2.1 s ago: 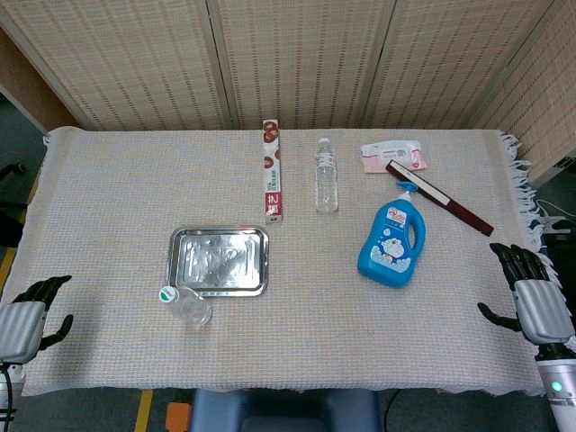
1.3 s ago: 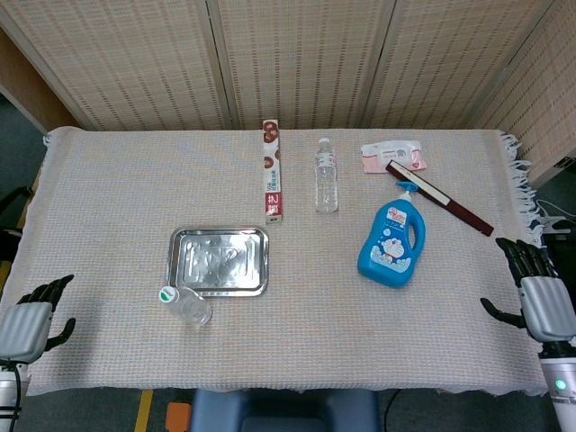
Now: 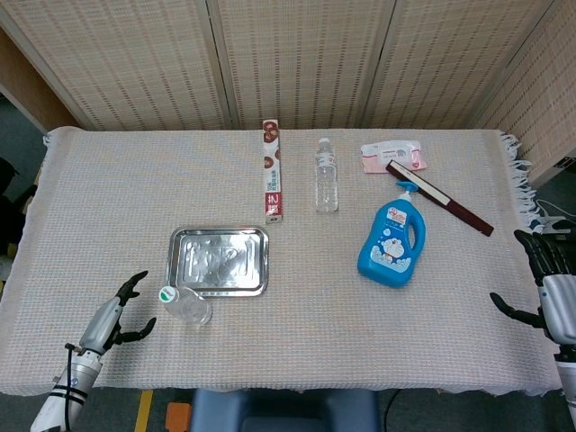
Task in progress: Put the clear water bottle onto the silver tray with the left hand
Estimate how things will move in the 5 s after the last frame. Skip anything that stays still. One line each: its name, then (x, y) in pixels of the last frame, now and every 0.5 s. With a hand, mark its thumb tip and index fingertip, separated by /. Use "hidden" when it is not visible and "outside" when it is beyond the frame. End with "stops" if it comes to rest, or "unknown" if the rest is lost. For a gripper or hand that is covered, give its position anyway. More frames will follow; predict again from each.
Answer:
clear water bottle with green-white cap: (188, 306) (188, 306) (189, 306) (195, 305) (189, 299) (155, 272) (131, 242) (122, 232) (107, 230) (127, 232) (128, 215)
left robot hand: (154, 319)/(147, 272) (167, 320)/(159, 272) (185, 322)/(179, 273) (199, 318)/(194, 271) (198, 308)/(196, 273) (168, 281)/(164, 252) (139, 248)/(138, 223) (133, 232)/(130, 210) (122, 230)/(117, 208) (131, 230)/(131, 212) (135, 214)/(133, 193)
right robot hand: (491, 293)/(515, 231) (490, 294)/(514, 231) (491, 294)/(516, 231) (488, 294)/(511, 232) (487, 292)/(510, 231) (484, 293)/(505, 232) (481, 295)/(500, 234) (480, 297)/(497, 236) stops

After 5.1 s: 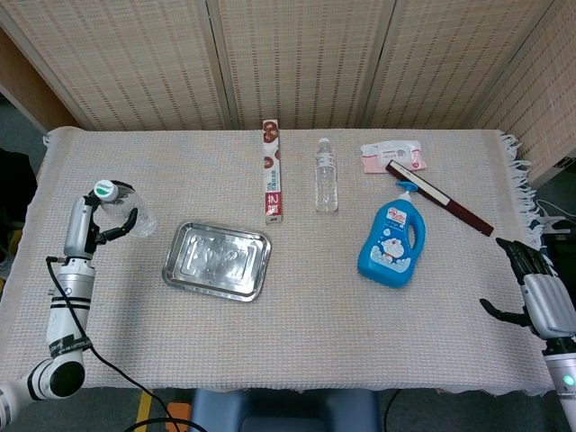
clear water bottle with green-white cap: (128, 211) (134, 221) (129, 222) (126, 210) (152, 231) (178, 246) (180, 250) (178, 251) (188, 256) stops
left robot hand: (136, 210)/(132, 188) (142, 219)/(138, 198) (138, 221)/(134, 200) (138, 210)/(133, 188) (159, 229)/(156, 209) (183, 241)/(179, 223) (185, 244)/(180, 227) (184, 246)/(177, 229) (192, 250)/(184, 233) (195, 255)/(180, 228) (198, 263)/(177, 223)
right robot hand: (481, 300)/(497, 239) (480, 299)/(496, 239) (479, 300)/(494, 239) (477, 299)/(491, 239) (477, 298)/(491, 238) (478, 297)/(492, 237) (477, 298)/(491, 238) (475, 300)/(489, 240) stops

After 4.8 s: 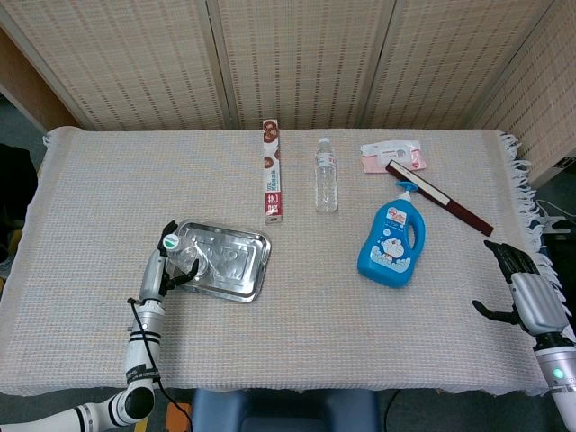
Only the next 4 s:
clear water bottle with green-white cap: (188, 257) (191, 261) (193, 261) (195, 264) (192, 269) (191, 267) stops
left robot hand: (197, 260)/(175, 222) (200, 266)/(182, 224) (203, 266)/(186, 225) (204, 270)/(191, 227) (205, 271)/(190, 227) (202, 271)/(188, 225) (200, 265)/(187, 216) (196, 252)/(183, 200) (170, 227)/(160, 178)

